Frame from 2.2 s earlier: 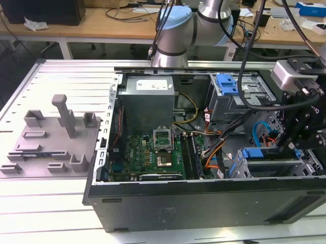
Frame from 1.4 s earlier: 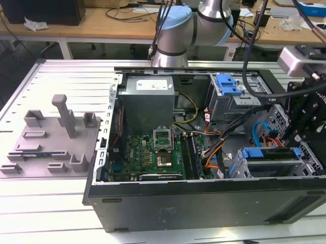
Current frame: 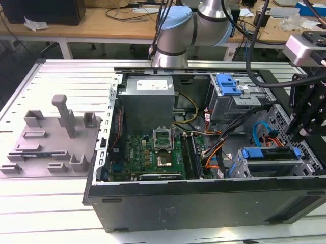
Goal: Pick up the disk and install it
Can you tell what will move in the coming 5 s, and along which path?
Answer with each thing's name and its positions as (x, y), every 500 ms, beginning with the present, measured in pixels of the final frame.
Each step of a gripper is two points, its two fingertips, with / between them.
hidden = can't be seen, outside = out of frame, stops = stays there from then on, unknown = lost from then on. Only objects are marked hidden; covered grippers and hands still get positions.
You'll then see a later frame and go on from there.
gripper: (292, 132)/(296, 137) (292, 132)/(296, 137) (289, 128)/(293, 133) (285, 126)/(289, 131) (280, 126)/(284, 131) (277, 124)/(283, 132) (276, 124)/(281, 132) (275, 125)/(281, 132) (275, 126)/(280, 134) stops

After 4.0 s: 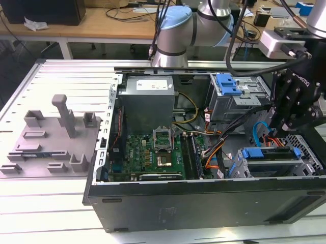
gripper: (275, 126)/(280, 134) (275, 126)/(280, 134) (275, 127)/(281, 135) (275, 127)/(280, 136) (277, 129)/(279, 133) (278, 131)/(278, 131) (278, 131)/(278, 132) (276, 128)/(279, 134) (276, 128)/(279, 134) (278, 132)/(278, 132) (278, 132)/(278, 132)

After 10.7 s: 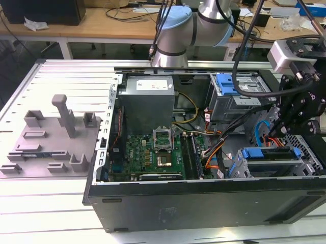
gripper: (277, 130)/(278, 133) (277, 130)/(278, 133) (277, 131)/(278, 134) (277, 132)/(278, 135) (278, 135)/(279, 138) (278, 137)/(280, 140) (279, 139)/(280, 142) (279, 140)/(280, 143) stops

